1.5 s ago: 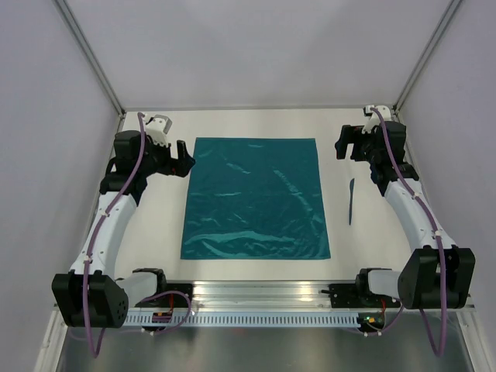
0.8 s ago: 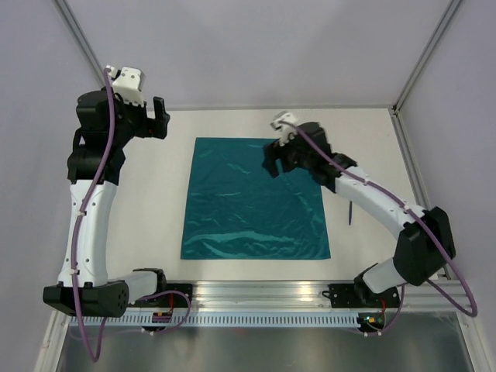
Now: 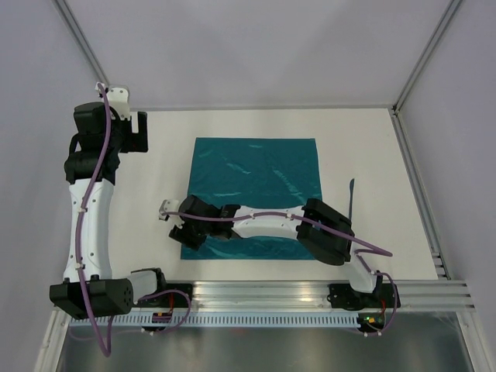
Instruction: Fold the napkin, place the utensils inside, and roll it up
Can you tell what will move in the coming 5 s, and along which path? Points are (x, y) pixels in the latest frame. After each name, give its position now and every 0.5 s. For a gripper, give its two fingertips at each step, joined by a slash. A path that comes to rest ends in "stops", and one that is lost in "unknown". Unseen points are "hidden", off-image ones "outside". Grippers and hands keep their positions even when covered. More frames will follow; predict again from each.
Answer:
teal napkin: (256, 198) (256, 198) (256, 198) (256, 198) (256, 198) (256, 198) (257, 198) (260, 196) (265, 191) (272, 184) (276, 182)
robot's left gripper: (112, 133)/(143, 135) (113, 133)/(144, 136) (117, 135)/(147, 138) (119, 138)/(149, 141) (121, 140)/(150, 143) (123, 141)/(152, 144) (123, 141)/(152, 144) (127, 141)/(155, 144) (130, 142)/(158, 146) stops
robot's right gripper: (184, 243)/(190, 229) (182, 255)/(186, 245) (182, 257)/(186, 248) (179, 263)/(183, 252) (181, 257)/(183, 253) (183, 252)/(183, 252) (180, 243)/(180, 243) (200, 207)/(200, 207) (241, 175)/(241, 175) (269, 154)/(269, 154) (288, 148)/(288, 148)

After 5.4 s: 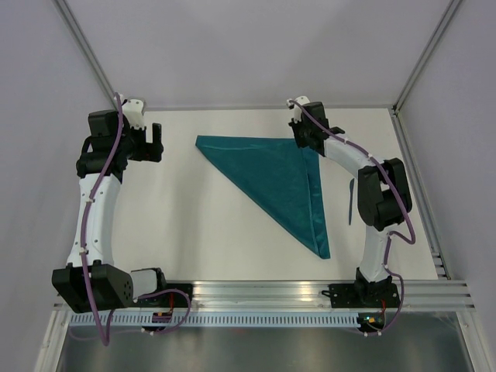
robot's left gripper: (135, 144)/(162, 148) (136, 144)/(162, 148) (136, 144)/(162, 148) (136, 144)/(162, 148) (136, 144)/(162, 148) (136, 145)/(163, 149) (137, 146)/(163, 149) (137, 146)/(163, 150) (139, 146)/(165, 150) (148, 149)/(173, 153) (153, 150)/(176, 156)
robot's right gripper: (300, 137)/(300, 137) (307, 139)/(307, 139) (311, 137)/(311, 137) (315, 133)/(315, 133) (316, 135)/(316, 135) (316, 132)/(316, 132) (316, 133)/(316, 133) (317, 136)/(317, 136) (315, 134)/(326, 132) (344, 171)/(356, 169) (348, 196)/(357, 195)

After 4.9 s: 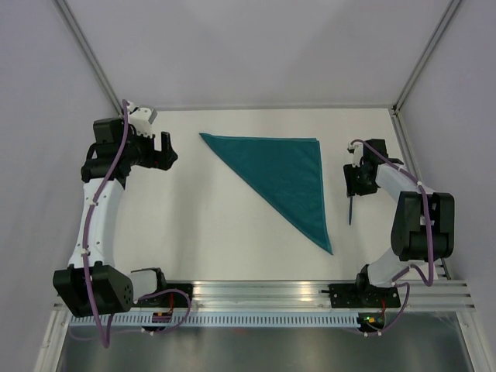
dark blue knife: (351, 202) (351, 202) (350, 201) (350, 200) (341, 190) (296, 174) (268, 184) (261, 188) stops
robot's right gripper: (348, 195)/(359, 193) (348, 200)/(355, 199) (350, 199)/(351, 199) (350, 198)/(350, 198) (348, 189)/(348, 189) (299, 171)/(299, 171) (265, 185)/(265, 185) (261, 185)/(261, 185) (259, 183)/(259, 183) stops

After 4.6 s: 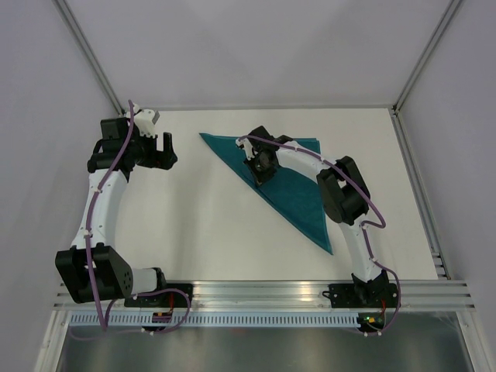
robot's left gripper: (153, 153)/(176, 158) (153, 154)/(176, 158) (160, 149)/(183, 156) (240, 177)/(252, 201) (274, 225)/(275, 248) (304, 228)/(305, 247) (317, 247)/(316, 265) (321, 250)/(320, 267) (322, 242)/(322, 259) (326, 243)/(326, 260) (328, 244)/(328, 252)
robot's right gripper: (258, 185)/(258, 185) (257, 185)/(259, 184) (255, 173)/(263, 169) (353, 165)/(362, 165) (369, 181)/(378, 182) (371, 178)/(379, 180) (374, 180)/(381, 181) (381, 181)/(388, 183) (384, 181)/(391, 183) stops

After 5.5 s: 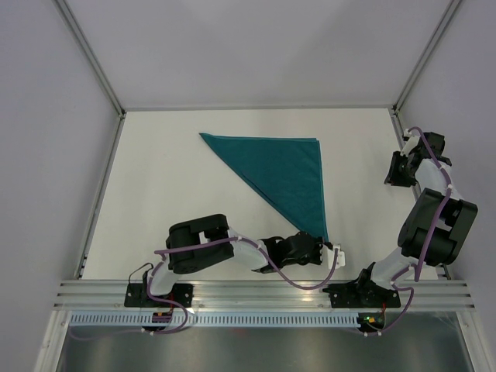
teal napkin: (284, 177) (280, 172) (275, 166) (272, 162) stops
robot's left gripper: (329, 245)/(329, 245) (323, 214)/(323, 214) (286, 173)/(286, 173) (260, 160)/(260, 160) (254, 163)/(254, 163) (248, 166)/(248, 166) (244, 165)/(246, 166) (220, 146)/(233, 148) (191, 130)/(203, 126) (194, 134)/(204, 129) (196, 139)/(204, 135)

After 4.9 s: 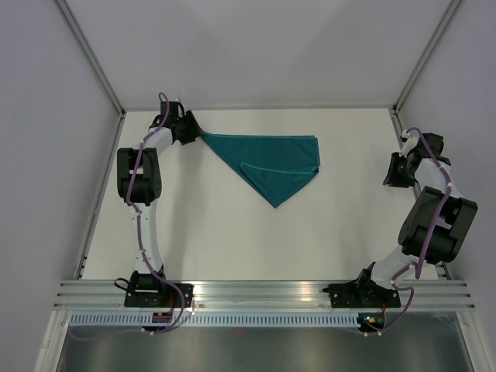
teal napkin: (270, 161) (270, 161) (270, 161) (273, 162) (277, 164) (281, 165) (283, 166) (284, 167) (287, 168) (289, 170) (291, 170)
dark blue knife: (258, 188) (258, 188) (258, 188) (260, 189) (263, 190) (265, 191) (265, 191) (265, 191) (268, 193) (271, 195) (274, 196)
robot's left gripper: (196, 139)/(204, 134) (198, 137)/(203, 134) (200, 137)/(201, 137) (202, 139)/(202, 139) (213, 134)/(213, 134) (242, 156)/(242, 156) (256, 167)/(256, 167) (267, 177)/(267, 177) (272, 183)/(272, 183) (278, 184)/(278, 184) (284, 188)/(284, 188)

